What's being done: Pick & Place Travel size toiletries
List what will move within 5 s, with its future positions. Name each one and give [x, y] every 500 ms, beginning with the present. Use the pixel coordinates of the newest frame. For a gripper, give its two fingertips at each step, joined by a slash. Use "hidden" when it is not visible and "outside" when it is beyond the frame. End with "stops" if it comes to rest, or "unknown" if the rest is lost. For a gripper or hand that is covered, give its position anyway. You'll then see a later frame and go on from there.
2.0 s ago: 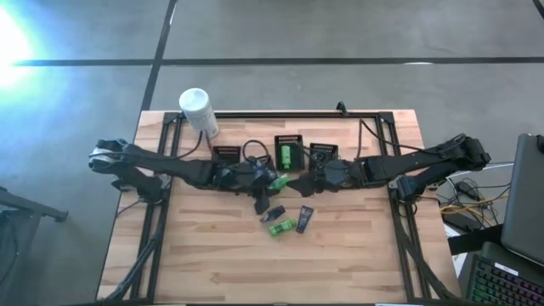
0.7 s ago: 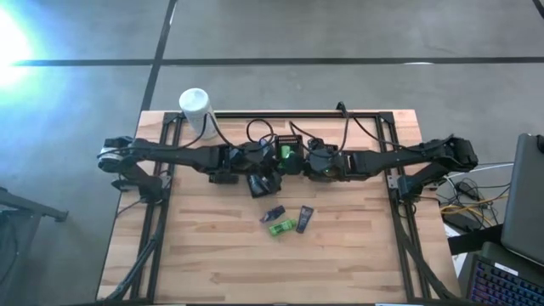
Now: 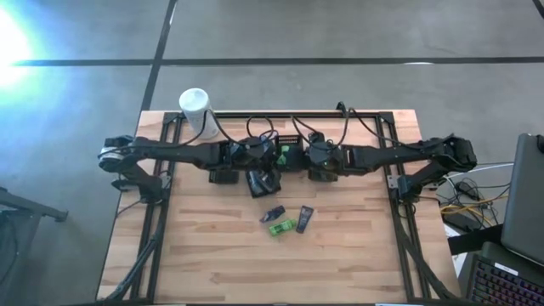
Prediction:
green travel bottle: [284, 159] [290, 158] stops
robot's left gripper: [281, 155]/[285, 162] [266, 154]/[273, 167] [255, 153]/[260, 168] [244, 157]/[250, 171] [233, 165]/[238, 179] [226, 185]/[231, 198] [223, 202]/[228, 214] [224, 203]/[229, 215] [224, 202]/[228, 215] [225, 201]/[229, 214] [226, 198]/[231, 211]
robot's right gripper: [285, 153]/[288, 153] [288, 149]/[291, 149] [293, 146]/[297, 145] [289, 151]/[296, 149] [282, 144]/[293, 138] [293, 196]/[301, 182] [296, 231]/[296, 217] [292, 236]/[287, 221] [288, 237]/[283, 220] [286, 235]/[283, 224] [299, 213]/[300, 207]

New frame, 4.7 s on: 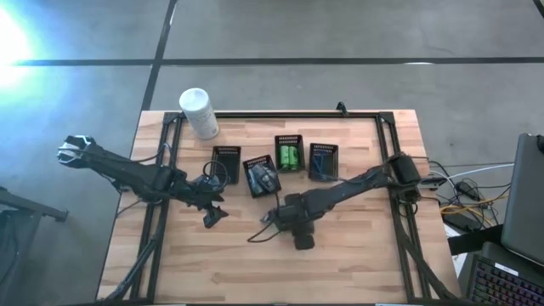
dark blue tube: hidden [307, 219] [307, 219] [307, 219] [307, 219] [307, 219] hidden hidden [290, 217] stops
robot's left gripper: [225, 201]/[229, 214] [229, 195]/[233, 209] [229, 195]/[234, 209] [229, 195]/[234, 209] [233, 198]/[237, 211] [235, 200]/[240, 212] [236, 200]/[240, 212] [238, 200]/[241, 213] [250, 192]/[249, 211] [269, 206]/[264, 225] [277, 207]/[273, 221]
robot's right gripper: [292, 230]/[291, 225] [287, 174]/[292, 172] [281, 155]/[290, 155] [300, 184]/[312, 175] [309, 223]/[323, 216] [305, 230]/[319, 225] [303, 231]/[315, 225] [307, 232]/[312, 228] [297, 232]/[299, 227] [295, 226]/[296, 222] [294, 227]/[295, 222]

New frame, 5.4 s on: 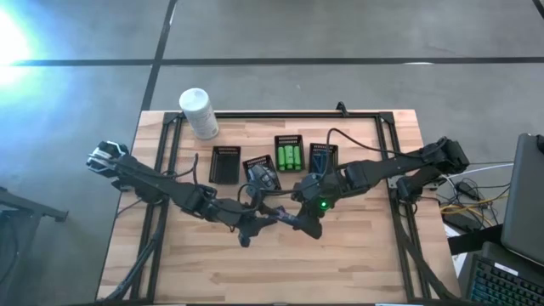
dark blue tube: [286, 218] [286, 218] [286, 218] [285, 218] [283, 218] [282, 217] hidden hidden hidden hidden [228, 168]
robot's left gripper: [278, 211]/[276, 218] [278, 216]/[277, 218] [277, 216]/[277, 218] [278, 206]/[276, 217] [279, 211]/[277, 218] [276, 211]/[276, 211] [254, 198]/[254, 198] [217, 176]/[217, 176] [221, 169]/[222, 170] [239, 179]/[246, 187] [261, 215]/[263, 227]
robot's right gripper: [294, 228]/[295, 224] [294, 229]/[295, 225] [294, 229]/[295, 225] [294, 229]/[295, 225] [294, 230]/[295, 225] [294, 230]/[295, 225] [298, 216]/[303, 201] [315, 188]/[327, 173] [312, 191]/[325, 176] [313, 195]/[325, 179] [314, 196]/[325, 180]

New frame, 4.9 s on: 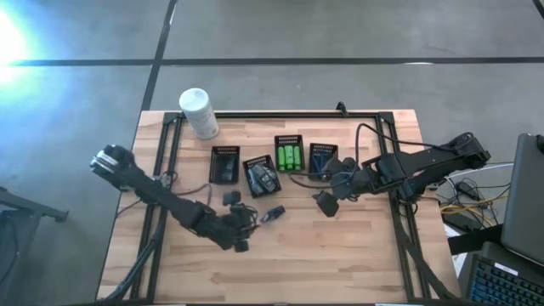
dark blue tube: [273, 214] [273, 214] [273, 215] [270, 212] [247, 198] hidden hidden hidden hidden [222, 168] [222, 168]
robot's left gripper: [258, 212]/[260, 224] [266, 219]/[268, 232] [267, 215]/[269, 223] [269, 220]/[269, 220] [234, 198]/[234, 198] [213, 158]/[213, 159] [213, 169]/[213, 169] [219, 172]/[226, 181] [236, 176]/[237, 191] [234, 165]/[227, 179] [216, 163]/[211, 176]
robot's right gripper: [314, 196]/[325, 180] [317, 199]/[328, 183] [318, 200]/[329, 184] [318, 200]/[330, 185] [317, 199]/[329, 184] [316, 196]/[328, 181] [316, 194]/[328, 179] [317, 196]/[328, 179] [311, 198]/[318, 178] [306, 197]/[300, 183] [325, 172]/[316, 158]

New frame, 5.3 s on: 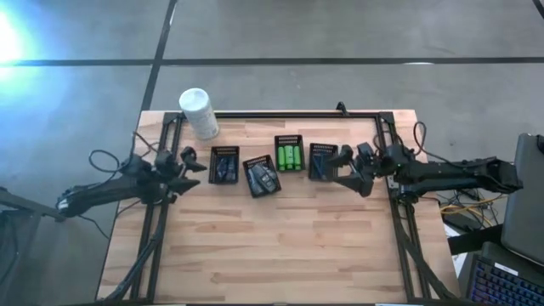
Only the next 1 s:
robot's right gripper: [330, 179]/[322, 164] [342, 177]/[334, 162] [341, 177]/[333, 162]

